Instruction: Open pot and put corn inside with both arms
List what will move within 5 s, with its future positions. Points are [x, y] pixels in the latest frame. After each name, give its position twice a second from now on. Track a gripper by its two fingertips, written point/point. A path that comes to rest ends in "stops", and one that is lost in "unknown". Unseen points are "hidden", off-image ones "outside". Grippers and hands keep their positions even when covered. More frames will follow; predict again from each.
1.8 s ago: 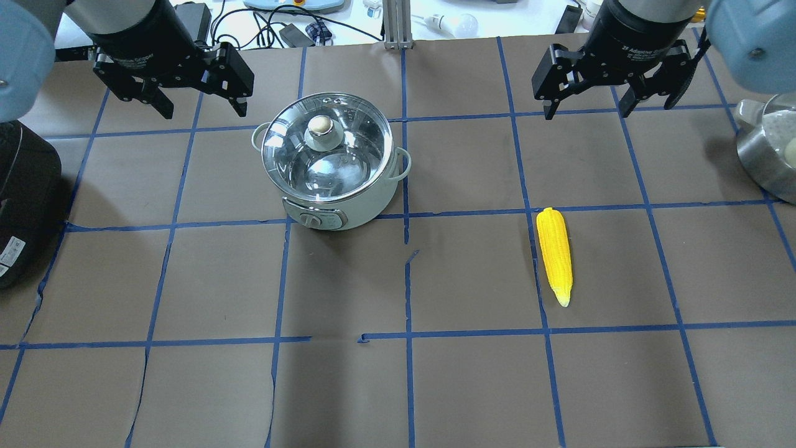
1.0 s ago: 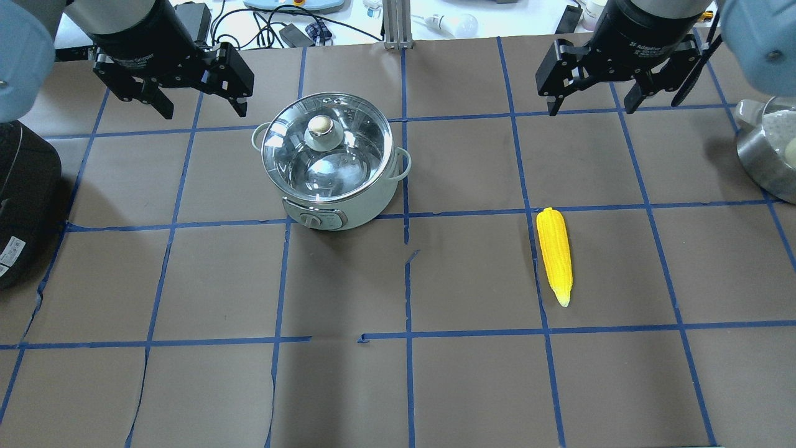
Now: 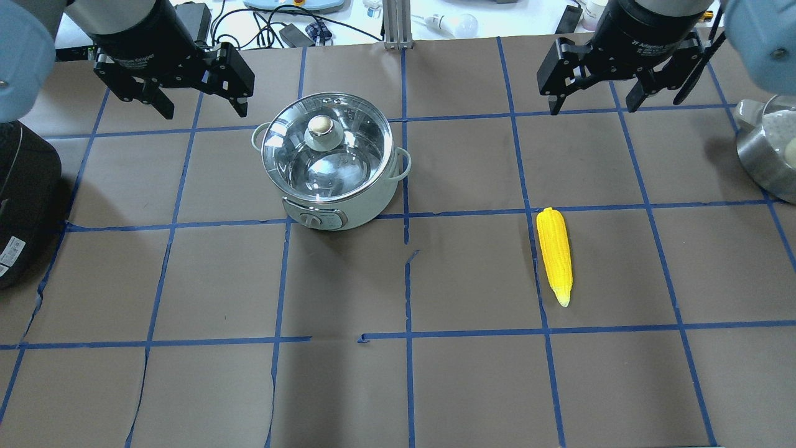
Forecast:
glass pot lid: [327, 146] [327, 146] [327, 146] [327, 146] [327, 146] [327, 146] [327, 146] [325, 144] [313, 141] [271, 135] [200, 134]
robot's left gripper: [176, 114]/[243, 111] [187, 107]/[252, 102] [240, 105]/[298, 96] [296, 127]/[346, 117] [303, 134]/[351, 125] [306, 134]/[347, 127] [309, 134]/[341, 129] [311, 134]/[338, 130] [304, 127]/[330, 124] [248, 118]/[276, 116] [170, 116]/[198, 114]

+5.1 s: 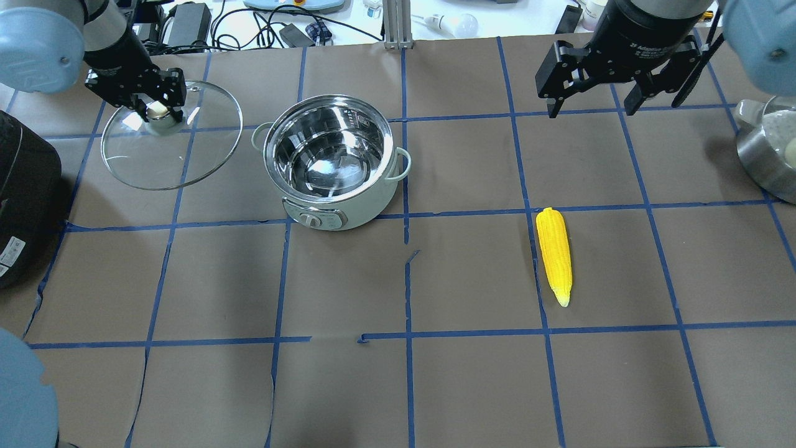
glass pot lid: [172, 134] [156, 165] [159, 186] [162, 199] [164, 211] [167, 215] stops
yellow corn cob: [555, 255] [555, 255] [555, 255] [555, 255] [555, 255] [555, 255] [555, 255] [555, 255] [557, 247] [538, 186] [510, 147]
robot's left gripper: [154, 119]/[181, 118] [137, 149]/[161, 150] [143, 182]/[166, 182] [147, 200]/[170, 198] [147, 203]/[170, 200] [134, 199]/[174, 193] [126, 176]/[174, 171] [138, 161]/[196, 153] [154, 160]/[220, 153] [164, 148]/[231, 142] [166, 148]/[233, 142]
robot's right gripper: [555, 111]/[626, 108] [556, 108]/[628, 105] [557, 108]/[627, 104] [548, 128]/[613, 125] [532, 187]/[586, 184] [536, 243]/[584, 238] [538, 252]/[584, 247] [541, 255]/[577, 251] [553, 245]/[570, 244] [534, 183]/[551, 182] [467, 132]/[485, 134]

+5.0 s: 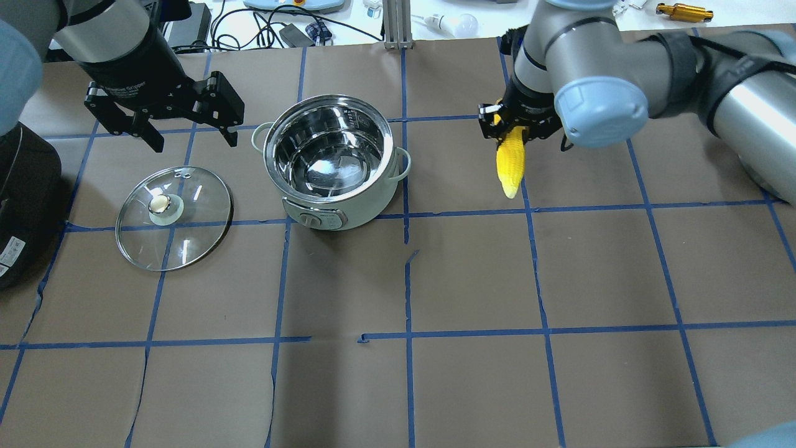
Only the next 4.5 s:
yellow corn cob: [510, 147] [389, 130] [334, 134] [322, 154] [337, 161] stops
robot's right gripper: [465, 131]/[483, 133] [370, 126]/[387, 132] [322, 139]/[338, 145] [320, 149]/[337, 155] [313, 139]/[355, 152] [357, 122]/[408, 128] [446, 102]/[511, 104] [512, 137]/[585, 130] [517, 145]/[590, 136] [534, 123]/[607, 113]

